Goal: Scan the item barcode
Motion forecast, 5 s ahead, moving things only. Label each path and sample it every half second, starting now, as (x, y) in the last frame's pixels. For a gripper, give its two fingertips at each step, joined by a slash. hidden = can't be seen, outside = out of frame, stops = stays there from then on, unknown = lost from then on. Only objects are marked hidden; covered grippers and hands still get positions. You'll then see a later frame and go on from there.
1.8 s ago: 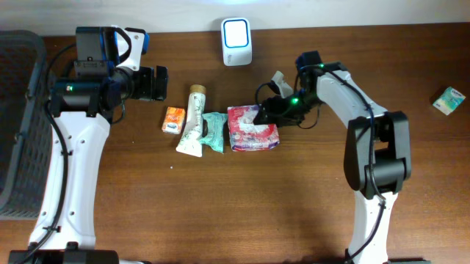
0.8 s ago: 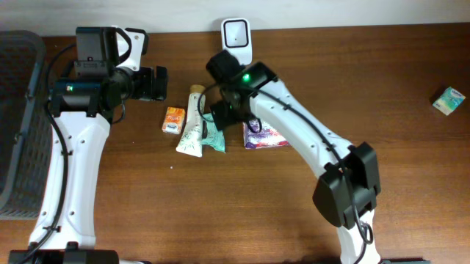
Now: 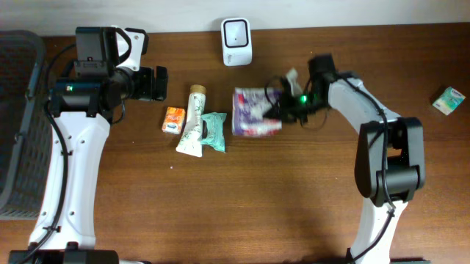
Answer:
pink and purple packet: (257, 111) (284, 116) (311, 120) (295, 128) (274, 109) (262, 50) (349, 62) (411, 86) stops
teal wipes pouch: (214, 131) (214, 131) (214, 131) (214, 131) (214, 131) (214, 131) (214, 131) (214, 131) (225, 130) (243, 127) (261, 124)
robot's right gripper: (266, 120)/(266, 120) (253, 60)/(254, 60) (308, 104)/(308, 103) (253, 116)/(272, 114) (283, 127)/(283, 127) (246, 41)/(246, 41) (409, 71)/(410, 72) (311, 69)/(325, 78) (208, 130)/(222, 131) (255, 123)/(273, 120) (268, 120)/(269, 119)

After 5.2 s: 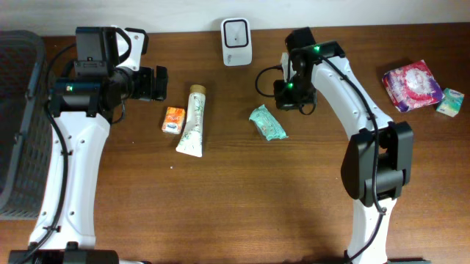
teal wipes pouch: (268, 123) (269, 125) (267, 129) (264, 136) (264, 137) (259, 137) (233, 99) (212, 88) (221, 93) (278, 114) hidden
robot's right gripper: (280, 106)/(280, 106) (248, 141)/(248, 141) (267, 125)/(267, 125) (259, 130)/(259, 130) (267, 136)/(267, 136) (273, 123)/(294, 122) (259, 143)/(259, 143) (229, 94)/(229, 93) (235, 102)/(235, 102) (299, 107)/(299, 107) (270, 133)/(271, 133)

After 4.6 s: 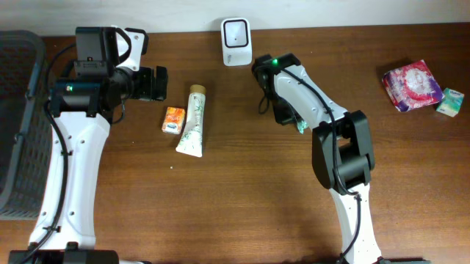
teal wipes pouch: (292, 119) hidden (287, 124) (287, 124) (288, 125) (279, 103) (267, 74) (256, 46) (413, 89) (417, 112) (419, 121)
robot's right gripper: (304, 120)/(305, 120) (281, 128)/(282, 128) (276, 139)/(286, 134) (282, 105)/(315, 102) (284, 128)/(306, 115) (279, 81)/(279, 81) (229, 52)/(229, 52) (237, 49)/(237, 49) (407, 93)/(408, 94) (420, 109)/(433, 120) (278, 89)/(301, 90)

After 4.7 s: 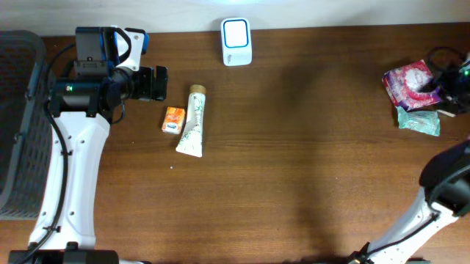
white tube with gold cap: (193, 122) (193, 122) (196, 121) (211, 125) (237, 135) (260, 143) (265, 140) (271, 137) (296, 140) (314, 144) (323, 148)
robot's left gripper: (126, 74)/(166, 79) (126, 71)/(166, 76) (191, 97)/(198, 98) (198, 115)/(198, 115) (216, 108)/(221, 108) (145, 107)/(179, 100) stops
robot's right gripper: (417, 91)/(431, 104) (289, 97)/(318, 90) (301, 95)/(331, 89) (301, 95)/(331, 89) (301, 95)/(331, 89) (270, 132)/(296, 137) (257, 143)/(268, 144) (259, 141)/(259, 141) (309, 125)/(331, 132) (300, 145)/(313, 145) (317, 140)/(337, 139)

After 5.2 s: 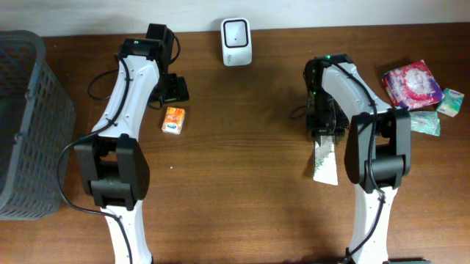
white tube with gold cap: (325, 150) (308, 143) (292, 135) (297, 137) (314, 139) (293, 98) (236, 78) (291, 114) (309, 129) (298, 119) (256, 66)
robot's right gripper: (321, 145)/(333, 144) (317, 152)/(335, 153) (317, 135)/(318, 135) (316, 134)/(329, 141) (312, 136)/(337, 142) (290, 106)/(290, 106) (237, 89)/(237, 89) (315, 130)/(317, 130) (260, 117)/(294, 114) (304, 125)/(306, 126) (236, 34)/(237, 34)

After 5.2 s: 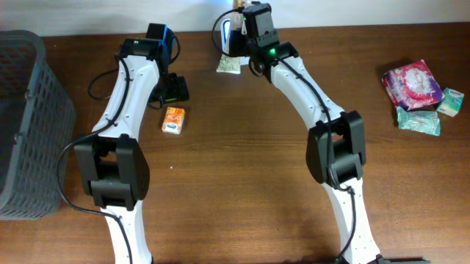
white tube with gold cap: (232, 35) (262, 46) (337, 75) (413, 103) (443, 114) stops
small orange tissue pack: (173, 120) (173, 120) (173, 120) (173, 120) (173, 120) (192, 122) hidden hidden (253, 114) stops
robot's left gripper: (145, 107)/(180, 100) (145, 107)/(180, 100) (145, 107)/(179, 100) (145, 107)/(179, 100) (150, 106)/(184, 99) (158, 118)/(158, 118) (244, 114)/(246, 115) (251, 141)/(251, 141) (199, 72)/(208, 70) (115, 82)/(151, 72) (115, 82)/(151, 72)
robot's right gripper: (235, 39)/(236, 39) (270, 44)/(270, 44) (457, 119)/(458, 122) (413, 100)/(428, 116) (320, 89)/(353, 103) (320, 90)/(353, 103) (320, 90)/(353, 103) (320, 90)/(353, 103) (320, 90)/(353, 103) (287, 87)/(319, 98) (254, 120)/(255, 120)

